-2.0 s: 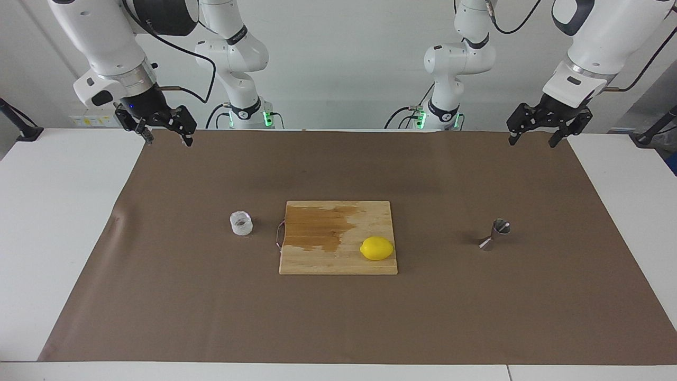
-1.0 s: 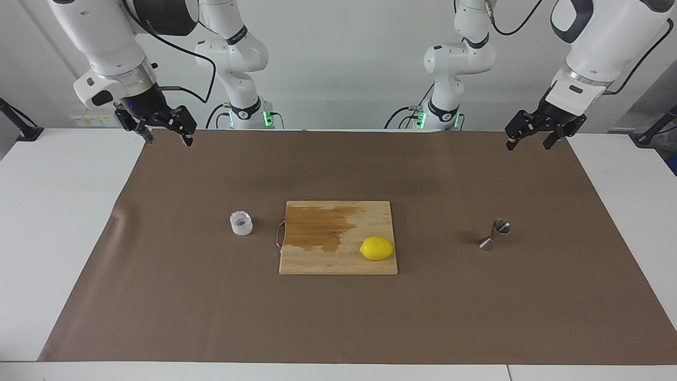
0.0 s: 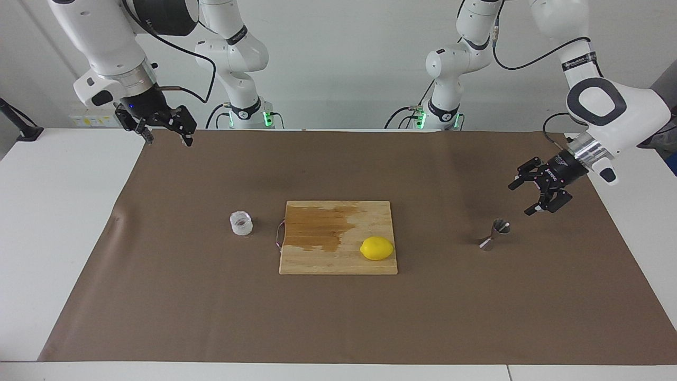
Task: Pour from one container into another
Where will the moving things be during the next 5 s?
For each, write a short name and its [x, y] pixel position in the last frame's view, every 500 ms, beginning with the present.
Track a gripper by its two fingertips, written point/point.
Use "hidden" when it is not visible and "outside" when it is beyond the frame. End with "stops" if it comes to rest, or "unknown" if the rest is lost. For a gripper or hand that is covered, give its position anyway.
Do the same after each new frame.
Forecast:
robot's left gripper: [529, 213]/[513, 190] [532, 218]/[505, 196] [523, 226]/[495, 206] [516, 234]/[488, 214] [514, 235]/[486, 215] [514, 236]/[487, 217] [510, 235]/[489, 220] [510, 235]/[491, 222] [511, 236]/[491, 222] [513, 236]/[492, 222] [508, 239]/[487, 224]

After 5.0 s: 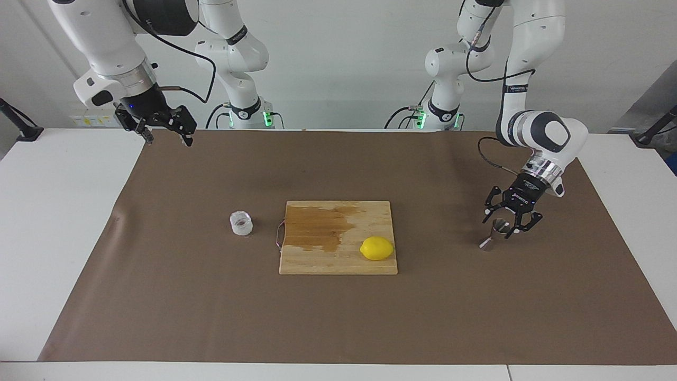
metal jigger: [494, 235] [494, 235] [494, 235] [481, 232] [462, 226] [406, 215] [352, 206] [325, 210] [321, 220] stops
robot's left gripper: [508, 239]/[487, 225] [511, 239]/[490, 225] [508, 238]/[492, 228] [510, 239]/[494, 229] [486, 231]/[470, 219] [416, 217]/[401, 204] [357, 207]/[344, 195] [326, 213]/[314, 202] [321, 226]/[310, 214] stops

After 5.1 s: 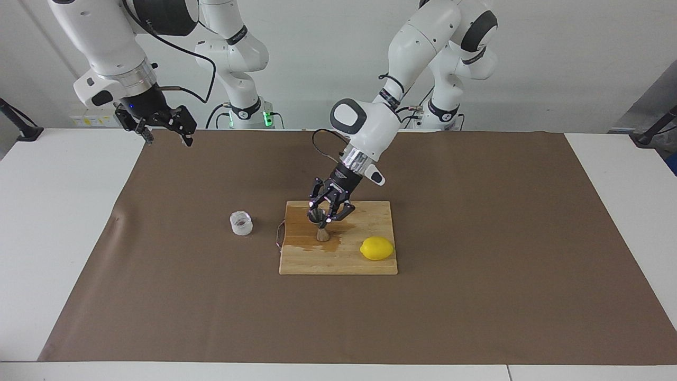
robot's left gripper: [321, 228]/[309, 218] [322, 229]/[310, 218] [328, 232]/[311, 217] [329, 227]/[307, 208] [338, 227]/[317, 208] [363, 243]/[346, 221] [401, 242]/[394, 220] [423, 237]/[427, 217] [444, 232]/[463, 218] [482, 221]/[511, 216] [502, 192]/[534, 190]
robot's right gripper: [152, 141]/[189, 143] [152, 141]/[189, 143] [152, 141]/[189, 143] [152, 141]/[188, 142] [148, 150]/[187, 139] [151, 178]/[179, 154] [189, 222]/[203, 194] [223, 238]/[231, 210] [240, 242]/[246, 216] [242, 241]/[248, 216] [245, 239]/[250, 219]

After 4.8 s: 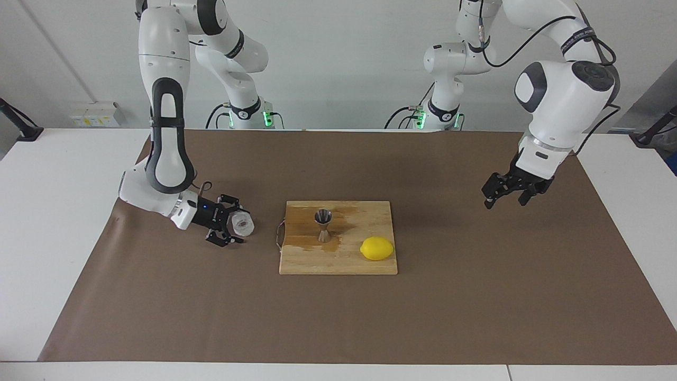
small clear cup: [242, 223] [244, 222] [249, 219] [270, 208] [292, 200] [307, 200] [303, 197] [306, 199] [312, 201] stops
robot's left gripper: [491, 206]/[522, 203] [512, 167]/[547, 166] [516, 148]/[552, 147] [515, 144]/[551, 143] [514, 141]/[550, 140] [514, 141]/[549, 141] [514, 145]/[550, 145] [511, 146]/[547, 145] stops
robot's right gripper: [243, 241]/[249, 216] [249, 235]/[252, 221] [253, 233]/[257, 219] [272, 219]/[276, 204] [288, 216]/[293, 201] [302, 214]/[308, 200] [292, 209]/[299, 195] [296, 210]/[302, 196] stops

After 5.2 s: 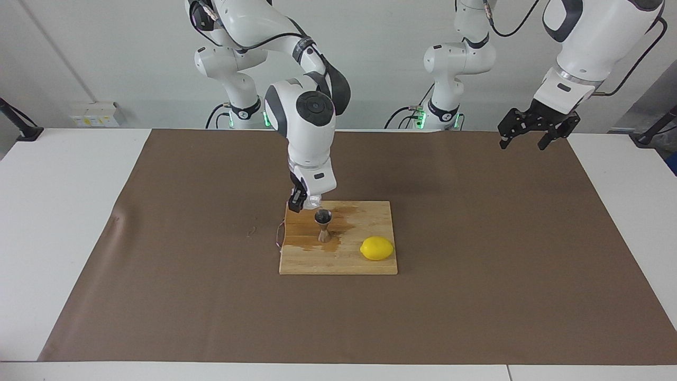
small clear cup: [311, 199] [310, 199] [312, 201] [318, 209] [301, 210] [277, 212] [252, 217] [245, 221] stops
robot's right gripper: [299, 208]/[305, 195] [298, 208]/[305, 195] [298, 209]/[306, 196] [306, 217]/[314, 204] [297, 222]/[304, 207] [266, 231]/[269, 215] [252, 233]/[253, 219] [249, 235]/[251, 220] [247, 234]/[251, 209] [229, 218]/[244, 193] [211, 206]/[237, 189]

